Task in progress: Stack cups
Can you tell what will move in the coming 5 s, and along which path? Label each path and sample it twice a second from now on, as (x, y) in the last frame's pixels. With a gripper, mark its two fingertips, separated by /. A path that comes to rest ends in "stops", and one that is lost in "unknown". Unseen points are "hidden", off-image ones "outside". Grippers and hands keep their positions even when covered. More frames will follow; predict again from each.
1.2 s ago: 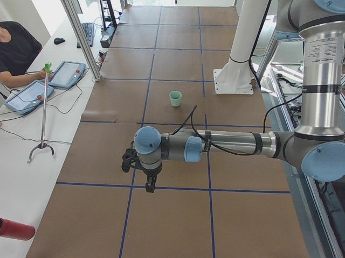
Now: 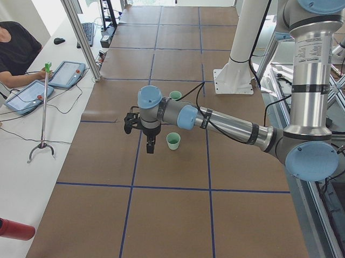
light green cup: (173, 141) (173, 141) (173, 141) (173, 141) (173, 141) (173, 135) (173, 128) (172, 113) (170, 97) (171, 94) (173, 90)
black robot gripper: (150, 153)/(151, 146) (163, 154)/(164, 146) (172, 155)/(172, 147) (174, 156)/(174, 148) (174, 154)/(174, 147) (174, 145)/(174, 141) (174, 137)/(174, 134) (174, 120)/(174, 118) (174, 102)/(174, 100) (175, 98)/(174, 96) (176, 94)/(175, 92)

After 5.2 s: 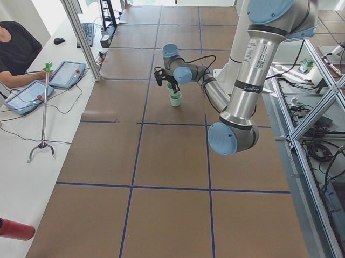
light green cup: (173, 89) (173, 90) (173, 91) (174, 93) (174, 95) (175, 97) hidden hidden hidden (175, 97) (175, 97)
black robot gripper: (176, 92)/(176, 90) (176, 93)/(175, 91) (176, 94)/(175, 92) (171, 95)/(171, 93) (165, 96)/(166, 93) (159, 97)/(161, 94) (146, 128)/(144, 125) (141, 156)/(139, 152) (143, 179)/(142, 175) (144, 192)/(144, 188) (145, 192)/(145, 188)

